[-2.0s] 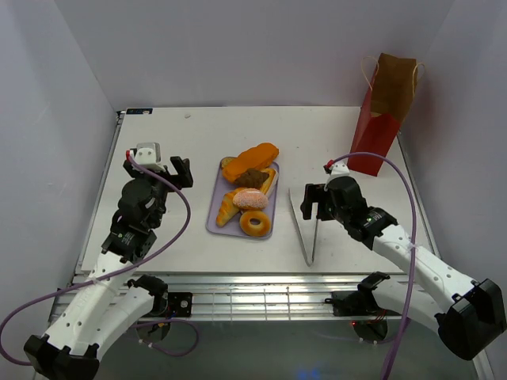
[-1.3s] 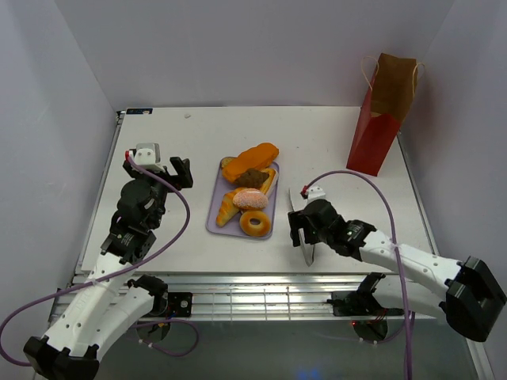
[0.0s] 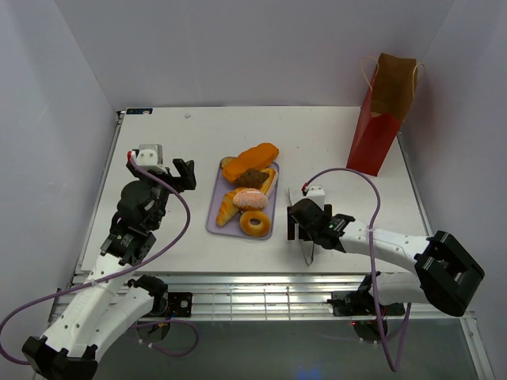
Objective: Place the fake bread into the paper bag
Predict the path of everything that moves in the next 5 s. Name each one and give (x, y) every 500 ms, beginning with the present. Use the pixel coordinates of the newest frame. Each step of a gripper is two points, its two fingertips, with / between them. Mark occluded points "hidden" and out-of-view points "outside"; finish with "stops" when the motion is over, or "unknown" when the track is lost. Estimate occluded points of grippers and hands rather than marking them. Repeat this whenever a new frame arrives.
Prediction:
metal tongs: (306, 226) (306, 226) (306, 226) (306, 226) (306, 226) (310, 225) (315, 217) (314, 207) (309, 203) (295, 207) (284, 216)
robot's right gripper: (293, 230)/(316, 229) (294, 228)/(318, 228) (293, 228)/(317, 228) (294, 228)/(316, 227) (296, 228)/(315, 227) (301, 229)/(319, 228) (308, 223)/(325, 221) (311, 218)/(329, 216) (303, 209)/(320, 202) (292, 211)/(307, 198) (282, 224)/(293, 207)

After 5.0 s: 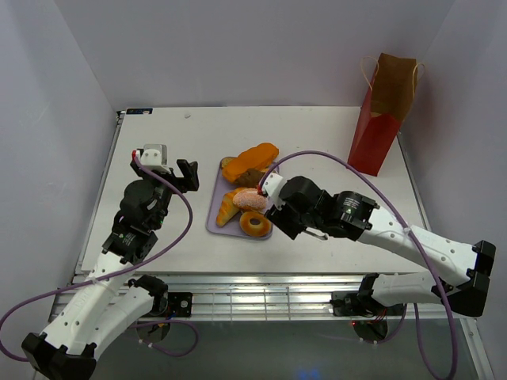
metal tongs: (284, 217) (276, 217) (272, 216) (269, 215) (270, 213) (275, 207) (304, 169) (335, 128) (377, 110) (390, 106) (393, 106)
sugar-topped oval bun: (250, 199) (250, 199) (249, 199) (249, 199) (248, 197) (250, 190) (285, 144) (323, 95) (375, 73) (388, 78) (385, 93)
robot's right gripper: (281, 224)/(293, 207) (275, 225)/(285, 207) (272, 225)/(281, 207) (271, 222)/(280, 206) (272, 219)/(279, 208) (274, 212)/(282, 203) (288, 171)/(297, 165) (330, 127)/(342, 125) (377, 102)/(391, 104) (393, 100)/(406, 104) (385, 103)/(403, 107)

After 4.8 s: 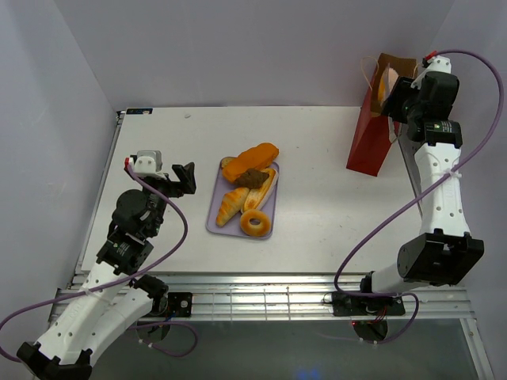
metal tongs: (394, 107) (391, 105) (383, 106) (339, 129) (293, 171) (281, 190) (278, 193) (275, 193) (275, 191) (286, 177) (303, 154)
sugar-topped oval bun: (389, 86) (380, 102) hidden (376, 108) stops
dark brown pastry: (252, 179) (252, 179) (252, 179) (252, 179) (252, 179) (252, 179) (252, 179) (251, 179) (251, 175) (261, 156) (280, 124)
robot's right gripper: (386, 103)/(404, 108) (382, 103)/(399, 107) (372, 107)/(388, 110) (334, 129)/(348, 128) (280, 183)/(291, 174) (277, 199)/(289, 187) (277, 202)/(289, 189) (273, 203)/(286, 189) (274, 199)/(283, 189) (276, 189)/(285, 181) (300, 157)/(311, 151)

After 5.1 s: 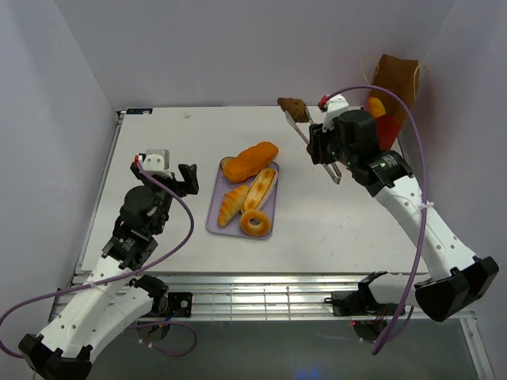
metal tongs: (314, 144) (381, 120) (401, 116) (394, 116) (386, 116) (348, 130) (311, 164) (289, 199) (291, 224) (292, 230) (288, 230)
dark brown pastry: (295, 109) (382, 77) (405, 78) hidden hidden hidden hidden hidden hidden hidden hidden
robot's right gripper: (310, 147)/(322, 143) (374, 123)/(389, 125) (393, 117)/(406, 121) (384, 117)/(403, 123) (374, 115)/(392, 119) (339, 125)/(356, 125) (308, 166)/(322, 162) (277, 207)/(289, 198) (287, 233)/(298, 224) (288, 240)/(299, 231) (282, 236)/(292, 228)

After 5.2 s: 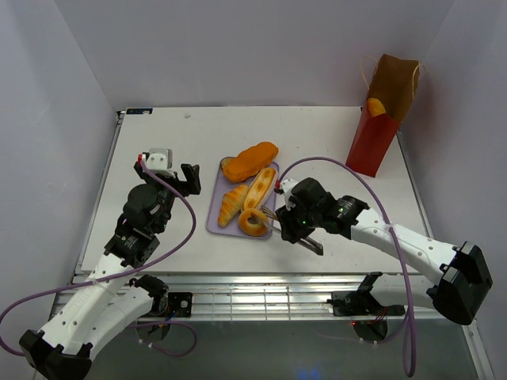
metal tongs: (287, 230) (289, 221) (293, 197) (342, 136) (400, 114) (399, 110) (383, 114) (323, 145) (291, 194) (274, 211) (267, 214)
ring-shaped bagel: (253, 222) (256, 210) (261, 176) (321, 108) (389, 83) hidden hidden hidden hidden hidden hidden
robot's right gripper: (282, 236)/(291, 230) (285, 229)/(291, 224) (289, 198)/(298, 193) (337, 138)/(347, 137) (391, 114)/(401, 117) (387, 110)/(405, 116) (382, 112)/(398, 116) (310, 153)/(323, 150) (281, 206)/(293, 201) (266, 216)/(277, 211) (261, 219)/(272, 215)

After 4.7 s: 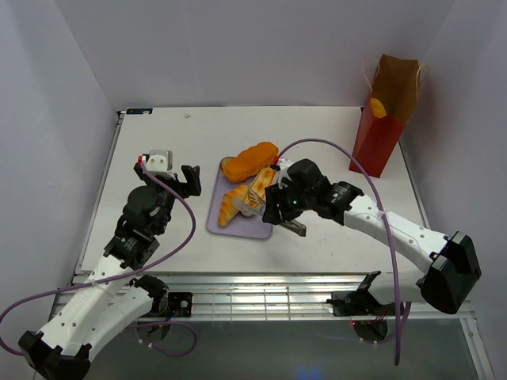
metal tongs: (269, 213) (266, 215) (264, 217) (260, 218) (258, 216) (259, 214) (260, 209) (266, 196) (290, 168) (343, 131) (389, 108)
golden croissant: (231, 205) (231, 205) (231, 204) (229, 203) (228, 202) (228, 204) (229, 202) (233, 185) (260, 149) (320, 104) (374, 77)
robot's right gripper: (263, 219)/(275, 214) (259, 222)/(271, 217) (257, 224)/(269, 219) (254, 221)/(265, 216) (254, 222)/(261, 218) (253, 217)/(258, 215) (255, 212)/(259, 210) (257, 202)/(262, 200) (284, 167)/(290, 166) (341, 123)/(348, 123) (386, 105)/(392, 106)

